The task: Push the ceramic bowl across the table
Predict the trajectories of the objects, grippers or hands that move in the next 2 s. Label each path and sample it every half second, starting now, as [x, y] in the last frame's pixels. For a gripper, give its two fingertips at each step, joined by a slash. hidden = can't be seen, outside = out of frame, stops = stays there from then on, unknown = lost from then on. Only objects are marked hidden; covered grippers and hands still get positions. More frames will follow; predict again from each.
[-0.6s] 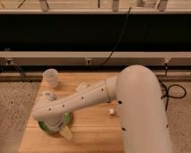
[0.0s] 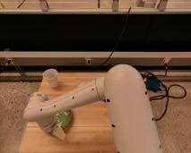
green ceramic bowl: [55, 120] [51, 122] [46, 125] [42, 127] [39, 129]
robot's right gripper: [62, 140]/[45, 130] [56, 141]/[38, 133] [53, 143]/[34, 136] [49, 145]/[30, 138] [46, 148]/[26, 142]

